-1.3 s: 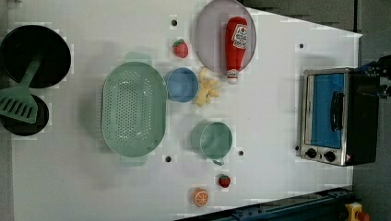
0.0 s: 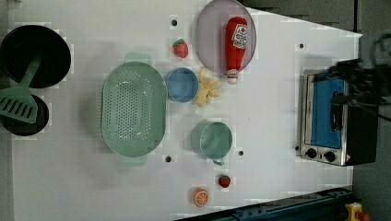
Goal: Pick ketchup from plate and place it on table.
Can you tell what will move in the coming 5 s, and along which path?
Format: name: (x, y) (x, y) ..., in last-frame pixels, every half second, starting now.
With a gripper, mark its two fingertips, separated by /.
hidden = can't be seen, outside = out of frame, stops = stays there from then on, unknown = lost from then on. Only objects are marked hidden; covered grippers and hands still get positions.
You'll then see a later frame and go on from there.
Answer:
red plush ketchup bottle: (236, 48) (236, 48) (236, 48) (236, 48) (236, 48) (236, 47) (256, 43) (293, 37) (329, 31) (344, 63) (317, 96)
black robot gripper: (314, 78)/(331, 101) (276, 74)/(296, 86) (252, 68)/(273, 75) (237, 59)/(257, 64) (226, 53)/(246, 57) (224, 53)/(242, 55) (242, 49)/(261, 52) (277, 43)/(298, 47) (312, 36)/(335, 42) (328, 65)/(350, 72) (302, 98)/(324, 105)

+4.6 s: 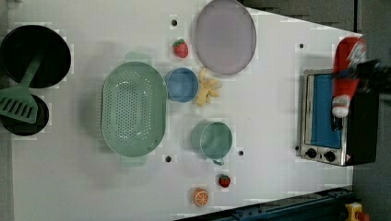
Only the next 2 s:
red plush ketchup bottle: (347, 74) (306, 104) (286, 113) (263, 126) (250, 132)
black robot gripper: (332, 75)/(353, 82) (291, 105)/(314, 113) (273, 114)/(292, 121) (263, 118)/(282, 129) (258, 120)/(277, 132)

